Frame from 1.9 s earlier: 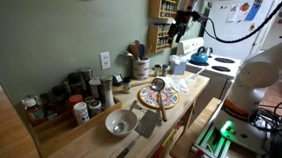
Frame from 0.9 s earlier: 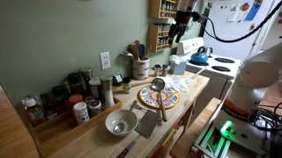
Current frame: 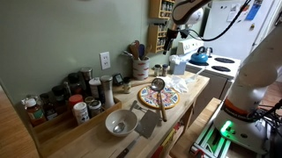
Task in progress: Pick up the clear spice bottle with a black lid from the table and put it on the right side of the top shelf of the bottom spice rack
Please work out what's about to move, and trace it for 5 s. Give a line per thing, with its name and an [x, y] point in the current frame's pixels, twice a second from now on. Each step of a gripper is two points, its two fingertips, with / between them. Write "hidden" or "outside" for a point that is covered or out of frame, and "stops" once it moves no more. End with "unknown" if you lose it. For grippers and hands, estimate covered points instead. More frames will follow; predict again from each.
clear spice bottle with black lid: [157, 70] [157, 70] [157, 70] [157, 70] [157, 70] [157, 70] [157, 70] [157, 70] [157, 70] [159, 64] [167, 54]
gripper: [167, 51]/[164, 54] [162, 57]/[159, 60] [161, 61]/[159, 64] [161, 61]/[159, 64] [160, 62]/[158, 65] [159, 64]/[157, 67] [158, 65]/[157, 68] [157, 67]/[156, 70] [157, 69]/[157, 71] [159, 62]/[159, 64] [168, 51]/[167, 52]

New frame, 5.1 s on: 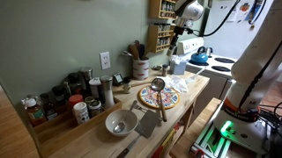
clear spice bottle with black lid: [171, 51] [183, 41] [185, 35] [182, 32] [180, 28] [177, 26] [175, 26] [174, 26] [172, 27] stops
gripper: [172, 49]/[171, 50] [186, 38]/[184, 39] [188, 33]/[185, 33] [188, 31]/[185, 31] [184, 25]/[180, 24] [181, 25]/[177, 24] [179, 24]/[176, 22] [177, 24]/[173, 22] [176, 26]/[173, 24] stops

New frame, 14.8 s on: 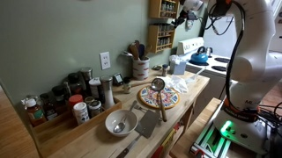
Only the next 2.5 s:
gripper: [175, 28]/[175, 28] [175, 27]/[175, 27] [175, 25]/[175, 25] [174, 24]/[174, 24] [175, 26]/[174, 26] [183, 20]/[180, 21]

